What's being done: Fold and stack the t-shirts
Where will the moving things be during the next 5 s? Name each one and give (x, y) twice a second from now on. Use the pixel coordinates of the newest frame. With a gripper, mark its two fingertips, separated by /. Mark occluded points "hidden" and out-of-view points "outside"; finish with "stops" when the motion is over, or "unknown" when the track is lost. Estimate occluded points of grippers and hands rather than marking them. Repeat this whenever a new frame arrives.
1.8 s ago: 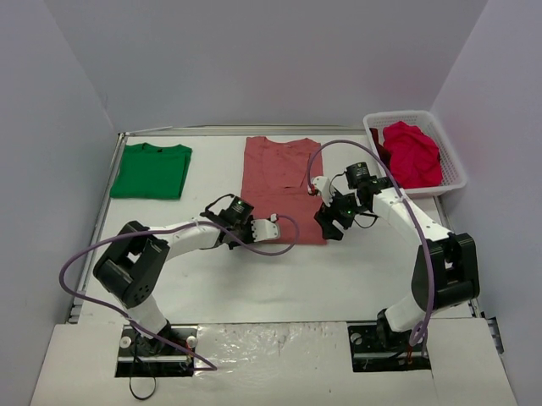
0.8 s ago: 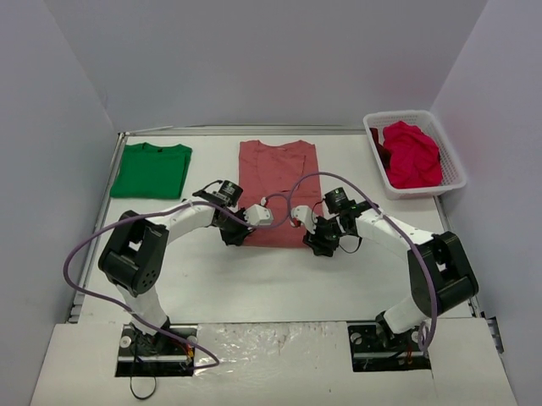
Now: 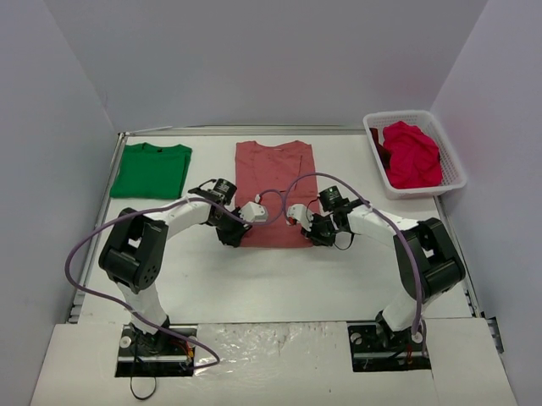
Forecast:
salmon pink t-shirt: (275, 195) (275, 209) (279, 230) (278, 231) (278, 224) (278, 218) stops
robot's left gripper: (238, 245)/(238, 247) (232, 237)/(232, 239) (221, 247)/(221, 249) (229, 229)/(229, 231) (229, 205)/(230, 207) (236, 192)/(236, 193) (229, 180)/(235, 195) (198, 158)/(219, 181) (167, 198)/(193, 215) (132, 201)/(165, 212) (134, 203)/(166, 212)
robot's right gripper: (314, 244)/(315, 243) (319, 242)/(319, 240) (328, 248)/(328, 246) (326, 232)/(326, 230) (321, 204)/(321, 203) (320, 191)/(321, 190) (320, 191)/(325, 178) (320, 174)/(334, 151) (310, 237)/(311, 236) (287, 224)/(287, 222) (281, 228)/(281, 227)

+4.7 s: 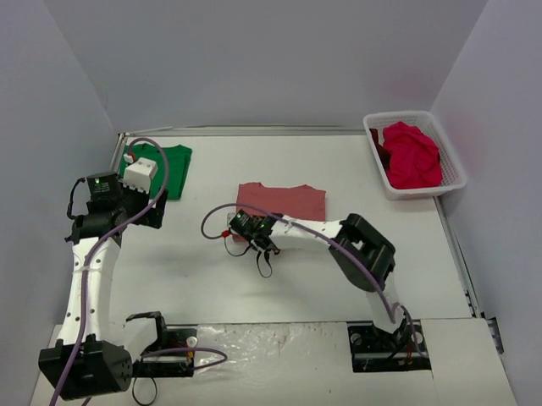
robot's left gripper: (131, 203)/(163, 212) (134, 202)/(166, 211) (136, 201)/(167, 210) (130, 209)/(161, 210) (130, 217)/(158, 211) (132, 219)/(159, 213) (141, 223)/(164, 214) (178, 231)/(191, 213) (210, 222)/(217, 201) (229, 210)/(235, 190) (243, 216)/(251, 198)
robot's right gripper: (281, 223)/(282, 221) (279, 230)/(278, 228) (282, 194)/(291, 169) (266, 220)/(272, 203) (235, 249)/(238, 232) (239, 255)/(240, 241) (240, 248)/(240, 246) (242, 240)/(242, 238) (241, 226)/(241, 224) stops

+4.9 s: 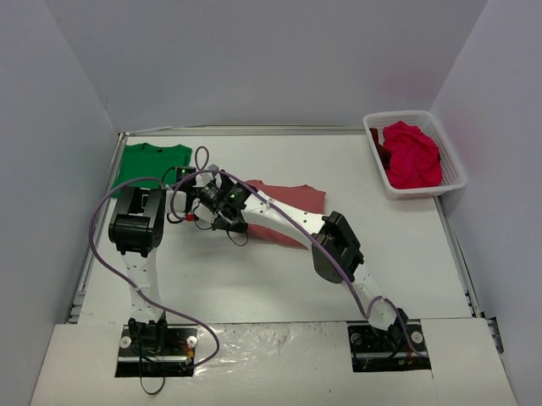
salmon pink t-shirt: (281, 214) (283, 213) (286, 213) (282, 213) (261, 207) (230, 193) (207, 182) (193, 172) (176, 159) (170, 152) (165, 150)
robot's left gripper: (243, 215)/(251, 197) (248, 216)/(252, 208) (256, 211)/(256, 210) (254, 212)/(255, 211) (228, 200)/(230, 199) (199, 186)/(201, 186) (183, 168)/(185, 168) (172, 158)/(174, 157) (154, 146)/(156, 146) (150, 137)/(152, 136) (146, 136)/(148, 136)
robot's right gripper: (243, 227)/(244, 225) (247, 228)/(247, 226) (249, 240)/(253, 217) (299, 250)/(302, 218) (324, 247)/(335, 221) (326, 253)/(339, 231) stops

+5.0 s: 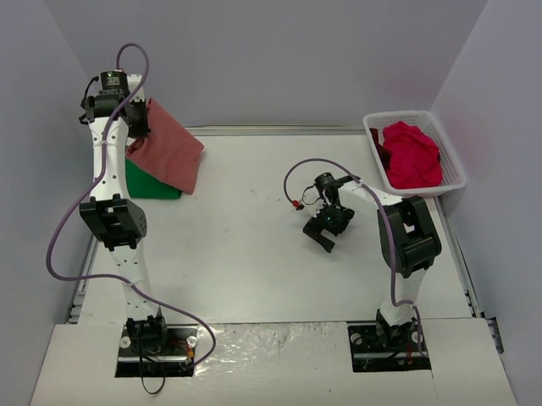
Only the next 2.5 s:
salmon pink t-shirt: (165, 150) (161, 151) (157, 160) (153, 167) stops
robot's left gripper: (146, 136)/(149, 136) (138, 139)/(141, 139) (125, 150)/(135, 151) (97, 139)/(121, 145) (124, 157)/(157, 163) (141, 191)/(174, 199)
robot's right gripper: (328, 251)/(343, 230) (329, 252)/(343, 230) (330, 253)/(345, 232) (332, 253)/(347, 232) (322, 233)/(338, 212) (336, 152)/(367, 130)

